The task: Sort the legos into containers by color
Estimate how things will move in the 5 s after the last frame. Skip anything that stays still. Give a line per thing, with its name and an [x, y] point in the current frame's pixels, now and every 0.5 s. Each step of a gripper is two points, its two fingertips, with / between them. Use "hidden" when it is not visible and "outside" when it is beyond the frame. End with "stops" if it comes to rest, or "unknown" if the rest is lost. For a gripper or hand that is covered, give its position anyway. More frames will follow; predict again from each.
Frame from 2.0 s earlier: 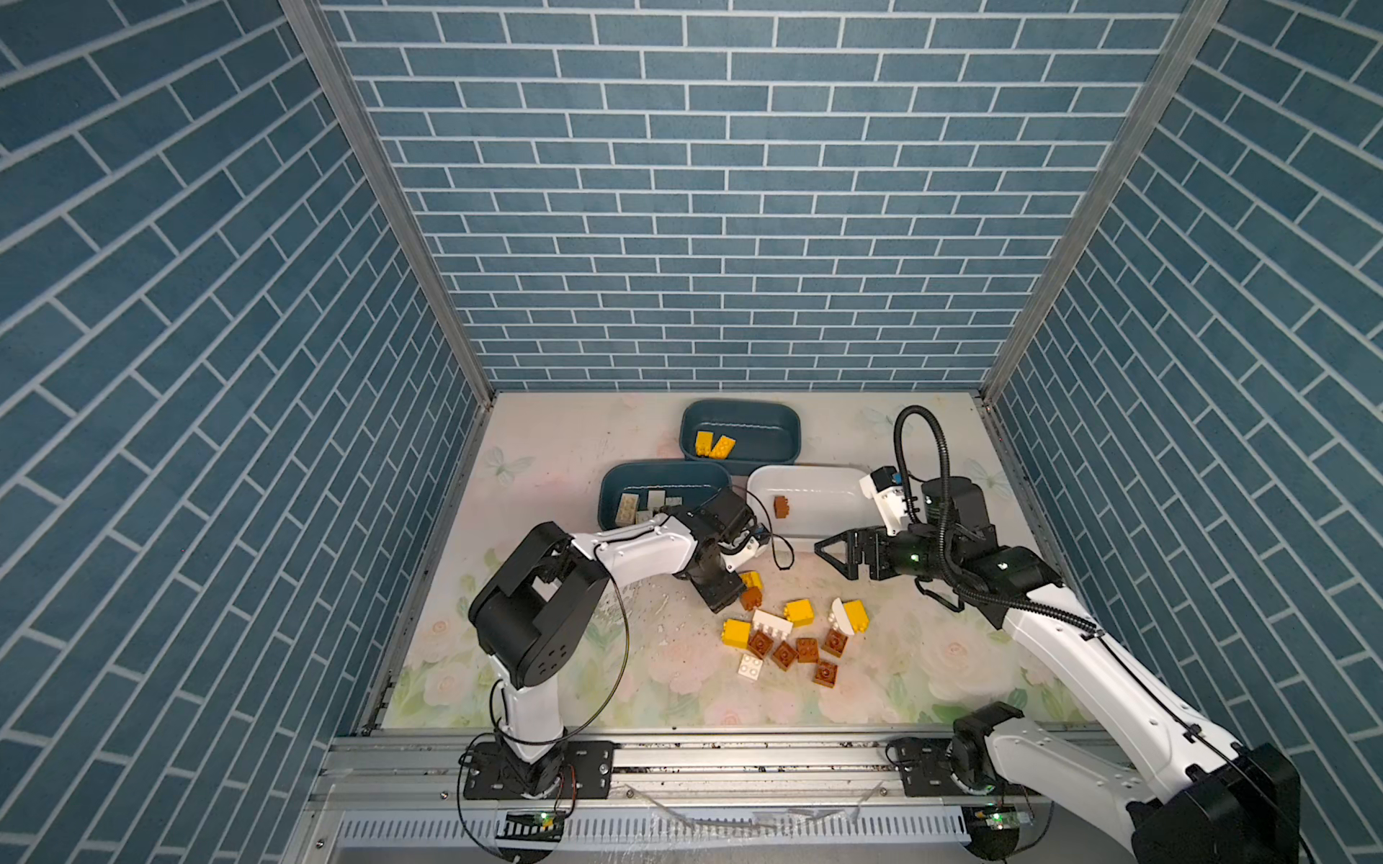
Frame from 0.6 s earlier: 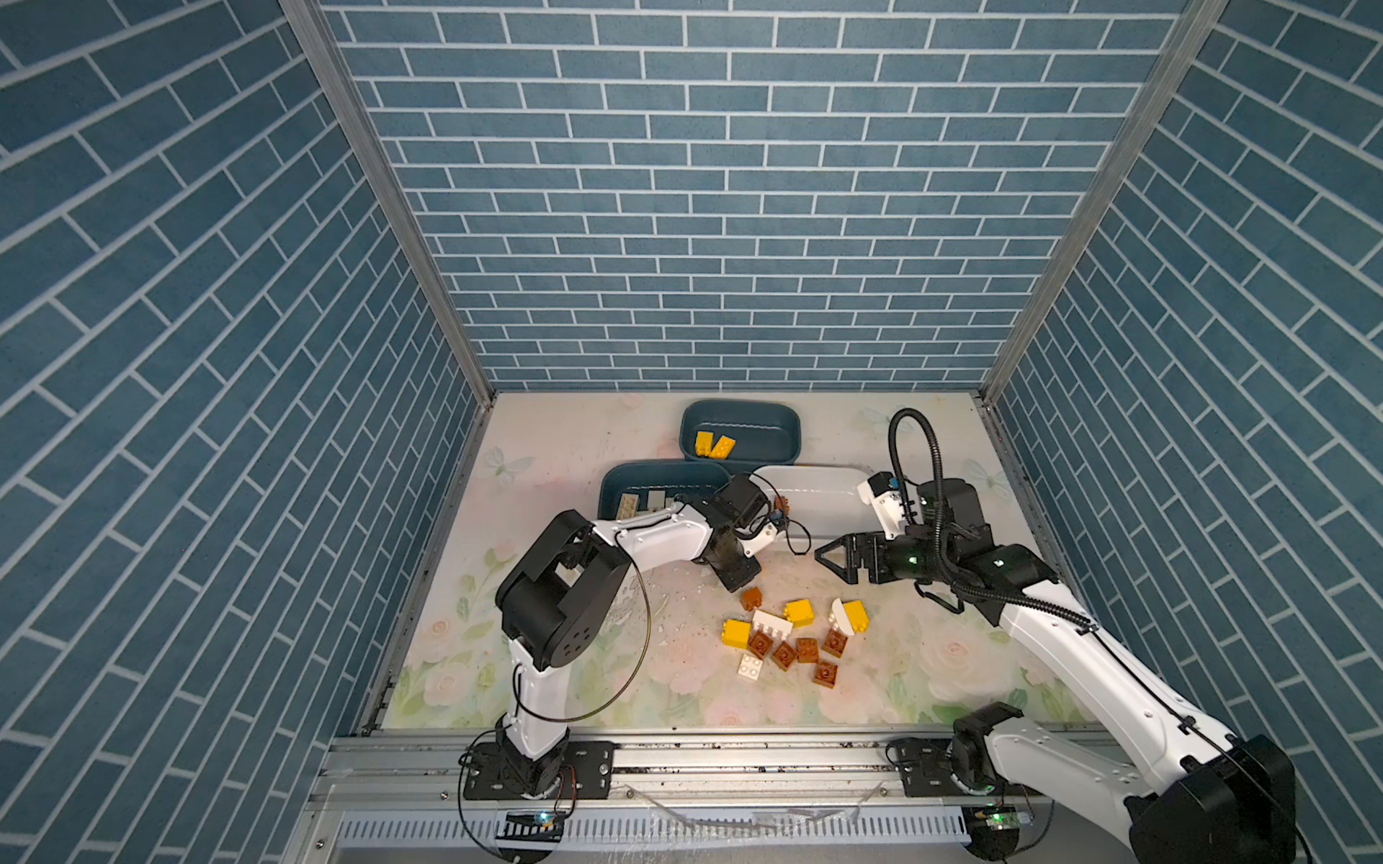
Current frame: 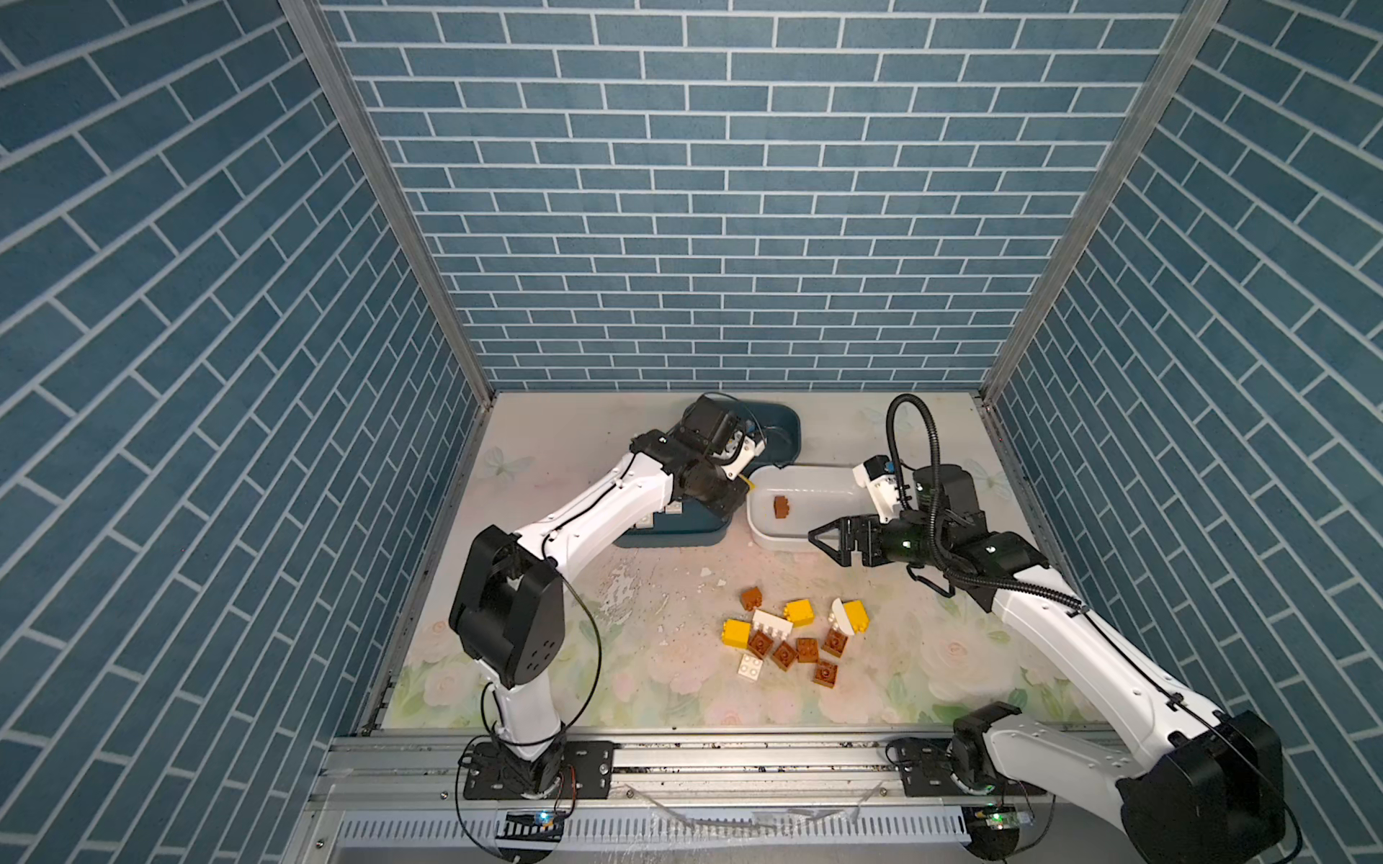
robot's left gripper: [728, 492]/[741, 503] [708, 440]/[723, 444] [724, 429]/[739, 432] [723, 435]/[749, 439] [711, 479]/[745, 485] [734, 570]/[764, 589] [741, 588]/[759, 604] [738, 594]/[747, 603] [767, 514]/[778, 520] [767, 493]/[779, 496] [750, 482]/[780, 490]

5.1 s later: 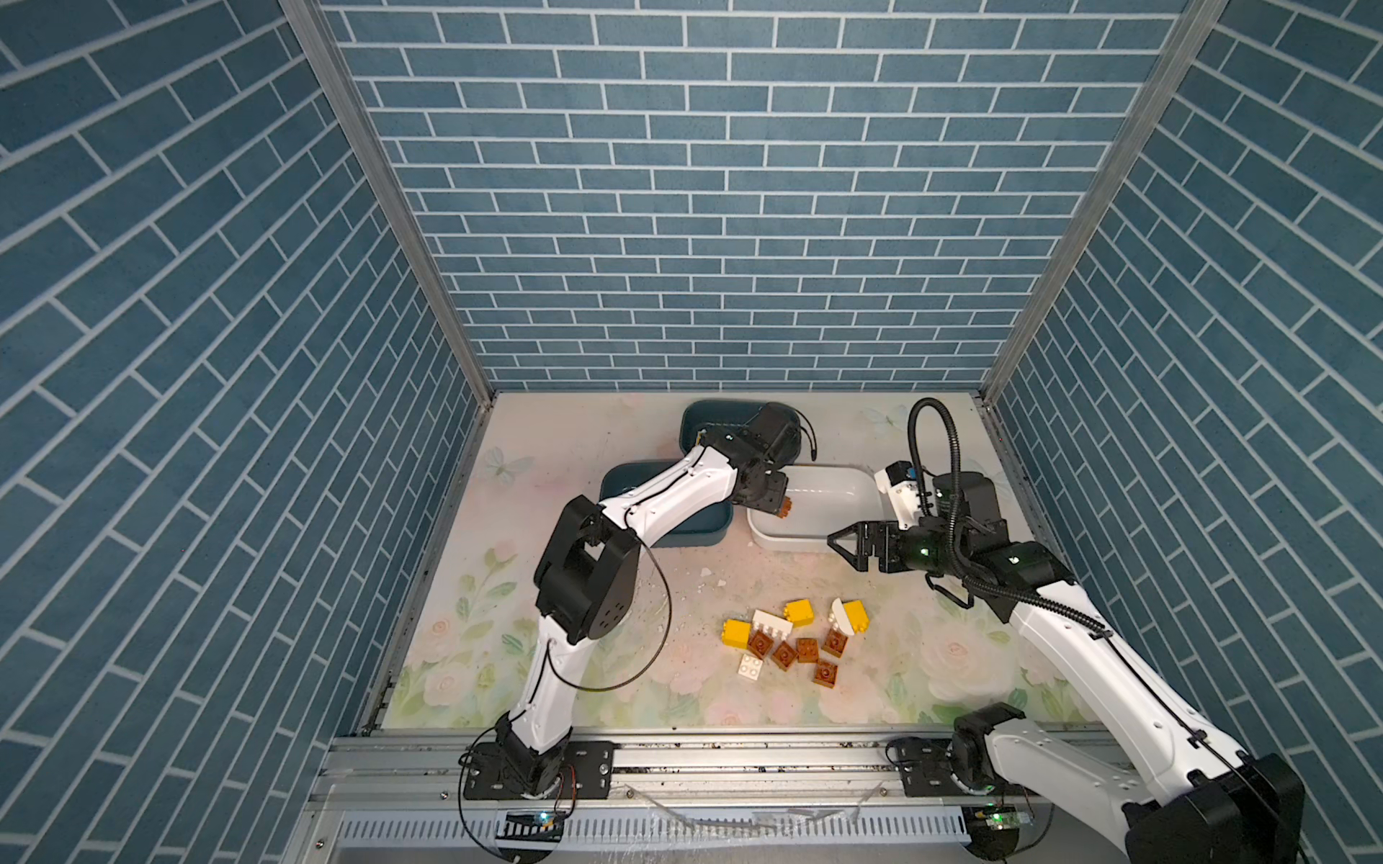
yellow lego: [735, 633] [735, 633] [735, 633] [733, 631] [727, 629] hidden hidden hidden hidden [739, 449] [739, 449]
robot's left gripper: [744, 493]/[775, 501] [723, 588]/[756, 603] [720, 618]/[753, 632] [711, 623]/[739, 635] [706, 624]/[728, 634] [715, 572]/[737, 581] [721, 486]/[743, 493] [726, 433]/[746, 435] [733, 418]/[752, 418] [721, 425]/[752, 426] [722, 498]/[757, 508]

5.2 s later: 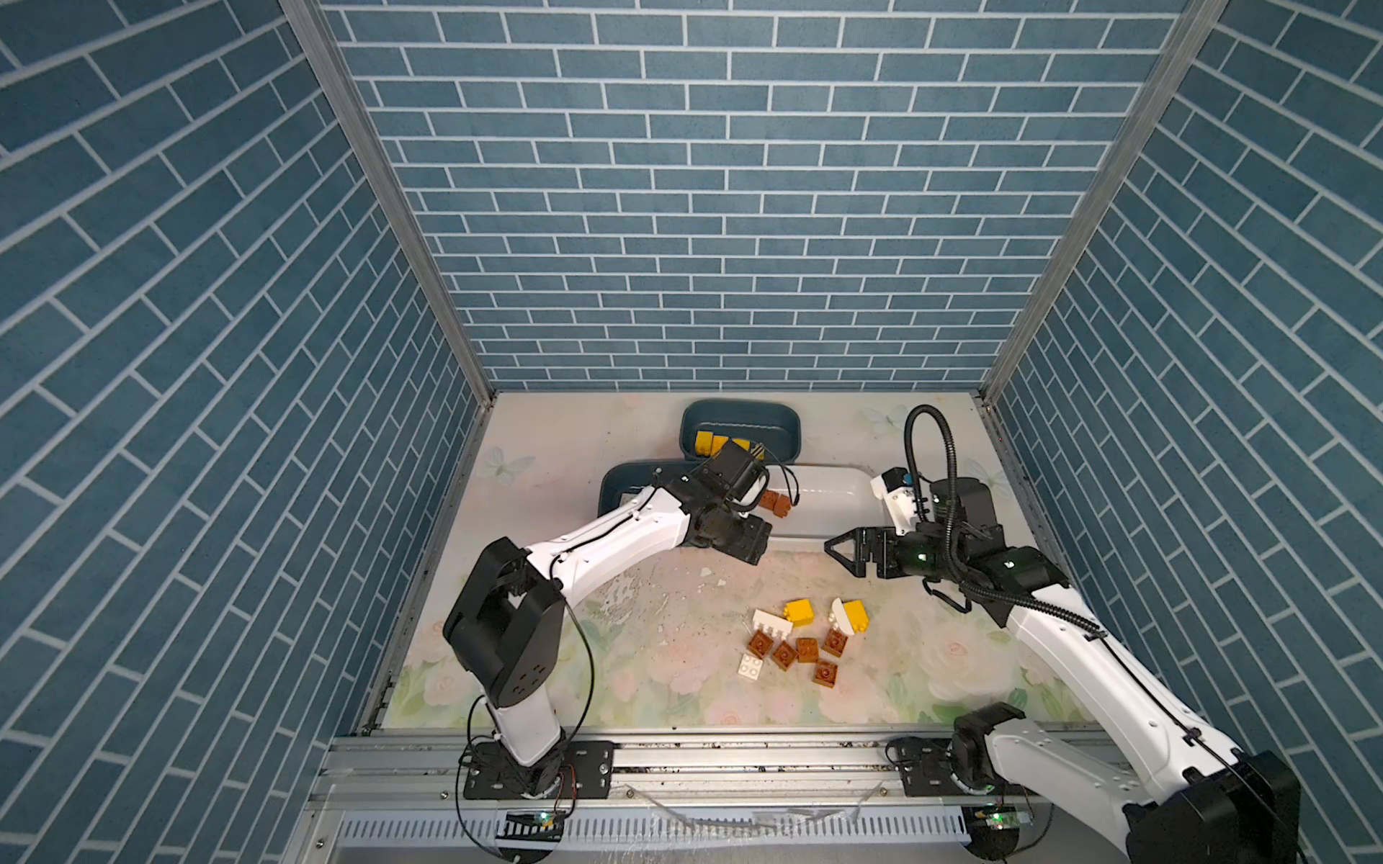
white square lego: [750, 667] [750, 667] hidden hidden hidden hidden hidden [691, 495] hidden [691, 495] [691, 495]
robot's left gripper: [729, 535]/[763, 549] [724, 612]/[758, 632] [725, 655]/[761, 674] [732, 656]/[761, 672] [728, 655]/[744, 665] [697, 536]/[714, 543] [682, 482]/[697, 486] [676, 481]/[702, 487] [701, 519]/[735, 527] [727, 618]/[764, 627] [733, 638]/[766, 635]
robot's right gripper: [826, 547]/[864, 544] [831, 564]/[869, 561] [830, 578]/[867, 576] [828, 580]/[865, 579] [826, 581]/[863, 581] [819, 557]/[855, 557] [818, 551]/[854, 549] [816, 544]/[853, 544] [816, 545]/[853, 544] [817, 552]/[854, 552] [815, 564]/[850, 565]

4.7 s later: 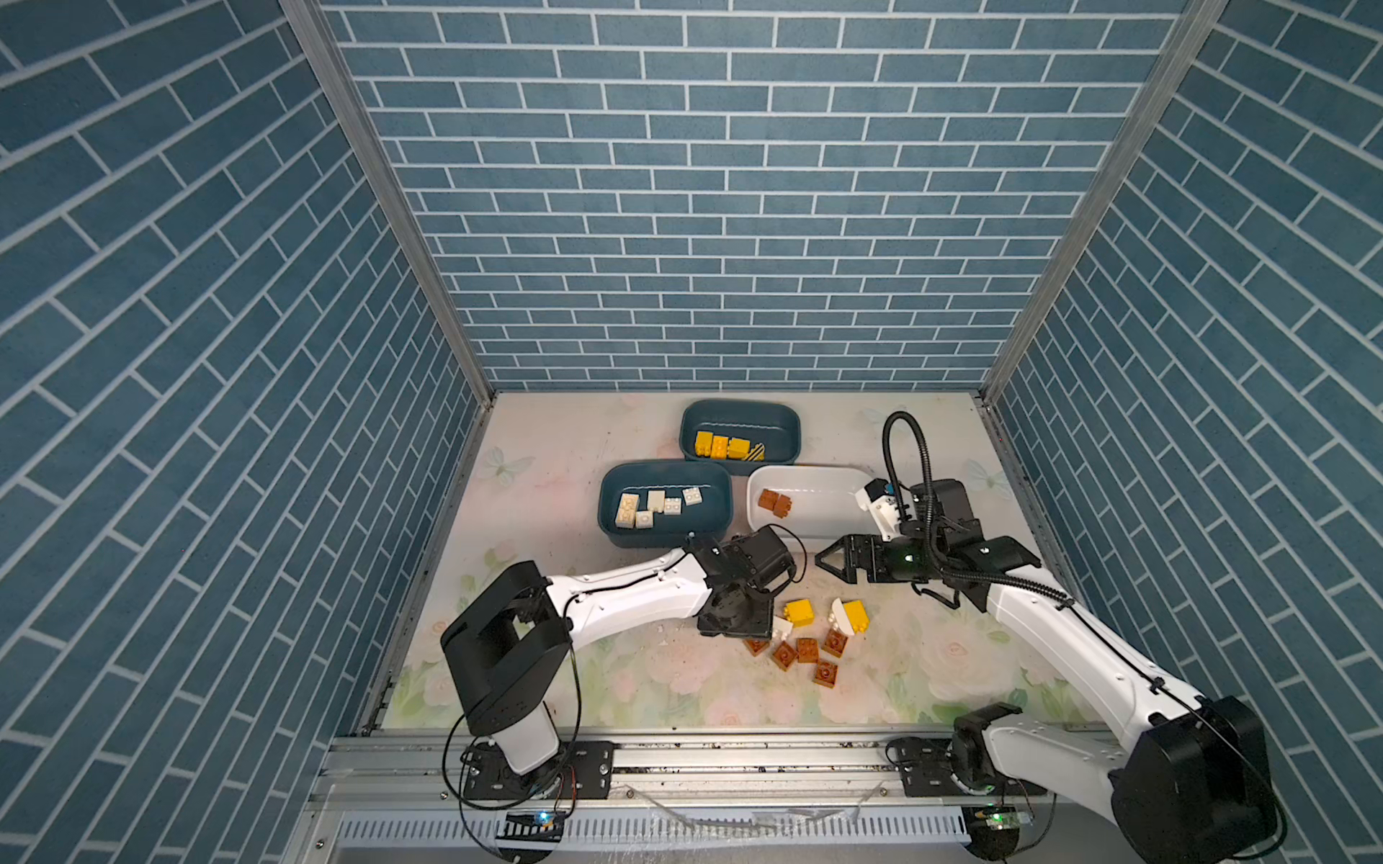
brown square lego: [756, 642] [761, 643] [760, 648] hidden hidden hidden hidden hidden hidden [765, 521] [765, 521]
robot's left gripper: [728, 627]/[764, 630] [738, 641]/[769, 636] [742, 641]/[775, 637] [735, 649]/[767, 648] [720, 652]/[751, 656] [713, 650]/[742, 653] [719, 645]/[737, 647] [744, 560]/[762, 562] [770, 506]/[786, 508] [737, 512]/[784, 519] [700, 547]/[745, 552]
robot's right gripper: [817, 560]/[853, 561] [813, 567]/[848, 568] [812, 569]/[846, 570] [812, 572]/[846, 573] [812, 571]/[846, 572] [811, 572]/[845, 574] [810, 573]/[844, 575] [812, 554]/[846, 555] [822, 542]/[858, 543] [823, 550]/[858, 545] [793, 586]/[826, 570]

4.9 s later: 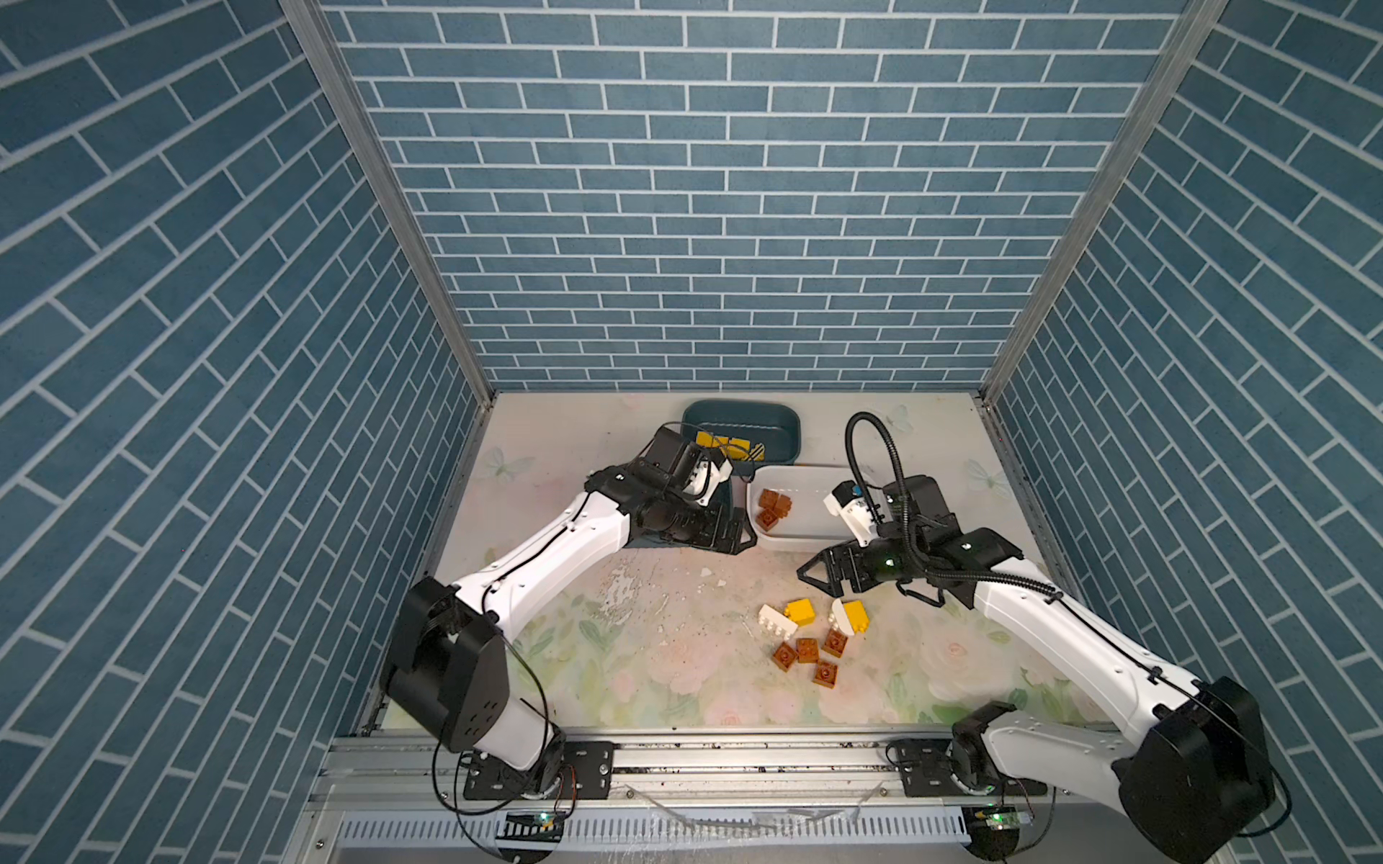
long white lego: [778, 622] [778, 622] [778, 622] hidden hidden [678, 488] [687, 509] stops
robot's left gripper: [709, 534]/[755, 541] [678, 565]/[719, 563] [668, 572]/[707, 567] [660, 579]/[700, 574] [652, 580]/[693, 574] [640, 574]/[682, 566] stops
robot's right gripper: [799, 574]/[832, 561] [770, 634]/[797, 608] [766, 631]/[781, 612] [769, 623]/[776, 613] [740, 545]/[749, 538] [681, 497]/[689, 491] [677, 502]/[686, 497] [690, 508]/[707, 498] [758, 557]/[781, 542] [808, 621]/[818, 586] [807, 629]/[808, 595]

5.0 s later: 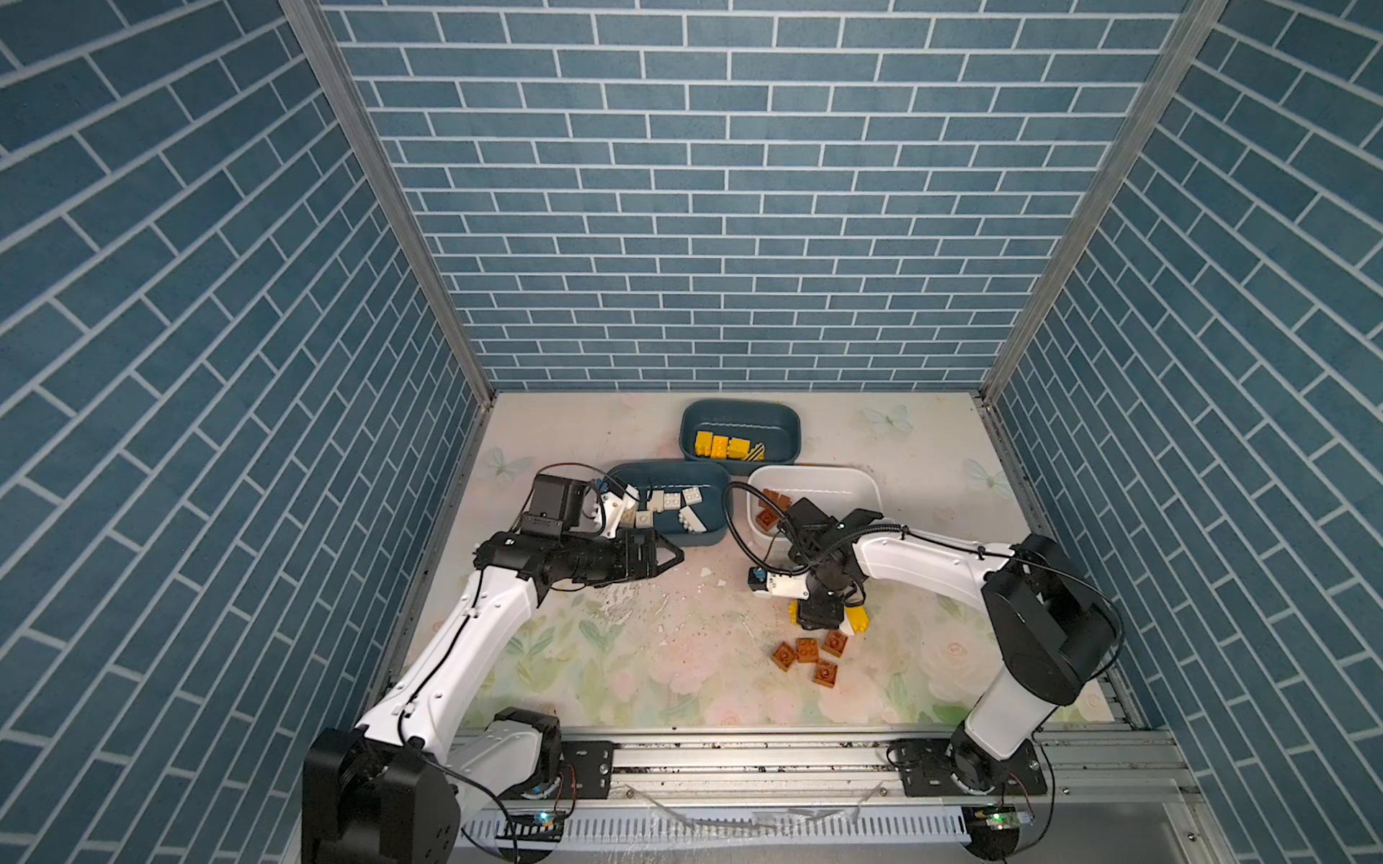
yellow lego: [802, 611] [780, 533] [763, 471] hidden hidden [769, 432] stops
robot's left gripper: [644, 565]/[682, 557] [643, 567]/[682, 558] [646, 538]/[684, 531] [645, 510]/[683, 499] [643, 508]/[681, 497] [646, 513]/[682, 500] stops
robot's right gripper: [807, 629]/[808, 595] [786, 594]/[788, 577] [752, 462]/[761, 449] [760, 426]/[771, 416] [757, 430]/[776, 414] [778, 491]/[797, 472] [776, 615]/[792, 588] [765, 650]/[783, 623] [771, 669]/[784, 646] [782, 642]/[793, 627] [803, 526]/[818, 519]

